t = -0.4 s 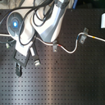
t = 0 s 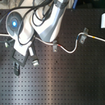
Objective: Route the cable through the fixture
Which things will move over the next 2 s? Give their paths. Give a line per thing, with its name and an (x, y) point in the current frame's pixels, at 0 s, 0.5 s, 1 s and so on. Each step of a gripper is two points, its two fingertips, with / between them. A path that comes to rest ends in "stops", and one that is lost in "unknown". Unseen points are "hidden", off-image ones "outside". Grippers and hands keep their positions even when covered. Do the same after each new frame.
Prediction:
white cable with colored bands: (57, 45) (55, 44) (54, 43) (53, 43) (52, 43)
robot's right gripper: (34, 37)/(34, 36) (29, 36)/(29, 35) (27, 36)/(28, 35) (24, 35)/(25, 34) (25, 34)/(25, 34)

